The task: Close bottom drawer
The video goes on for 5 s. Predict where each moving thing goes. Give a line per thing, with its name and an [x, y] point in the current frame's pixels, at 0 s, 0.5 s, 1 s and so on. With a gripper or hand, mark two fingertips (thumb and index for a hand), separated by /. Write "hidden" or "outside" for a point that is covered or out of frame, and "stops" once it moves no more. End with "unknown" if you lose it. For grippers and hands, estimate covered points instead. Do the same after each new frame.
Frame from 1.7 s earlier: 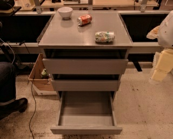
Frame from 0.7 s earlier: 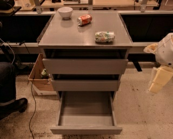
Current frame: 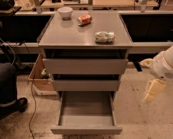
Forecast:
robot gripper: [140, 64]/[145, 102] [136, 74]/[139, 111] [132, 85]/[132, 120] [128, 94]/[127, 128] [124, 100]/[122, 132] [122, 102]/[119, 132] [116, 105]/[112, 132] [109, 107]/[103, 131] [105, 110]/[99, 132] [103, 112]/[97, 134] [100, 112]/[95, 132]
human hand: outside outside outside [9, 62]/[12, 69] outside outside outside [5, 65]/[4, 71] [8, 69]/[6, 75] [9, 67]/[8, 74] [7, 61]/[7, 68]

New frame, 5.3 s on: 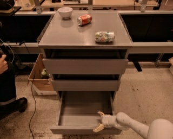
gray drawer: [86, 113] [86, 109] [86, 102] [86, 98] [86, 97] [86, 97] [86, 97] [86, 96] [86, 95] stops
robot gripper: [98, 112]/[94, 131] [94, 113]/[92, 124] [91, 110]/[90, 115] [89, 108]/[89, 110] [90, 110]/[89, 112] [90, 110]/[89, 112] [90, 111]/[90, 113] [89, 110]/[89, 111] [87, 109]/[87, 110] [85, 108]/[84, 109] [80, 108]/[80, 109]
human hand: [5, 55]/[6, 62] [4, 49]/[6, 56] outside outside outside outside outside outside outside outside outside

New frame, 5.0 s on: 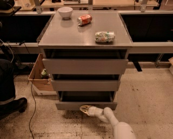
gray drawer: [86, 94] [86, 93] [87, 92] [87, 91] [87, 90] stops
robot gripper: [80, 108]/[80, 109] [77, 106]/[76, 107] [75, 104]/[74, 106] [74, 102]/[73, 103] [72, 100]/[72, 101] [73, 99]/[73, 100] [73, 98]/[73, 99] [80, 101]/[79, 103] [89, 102]/[89, 103] [104, 90]/[104, 91] [117, 92]/[117, 94]

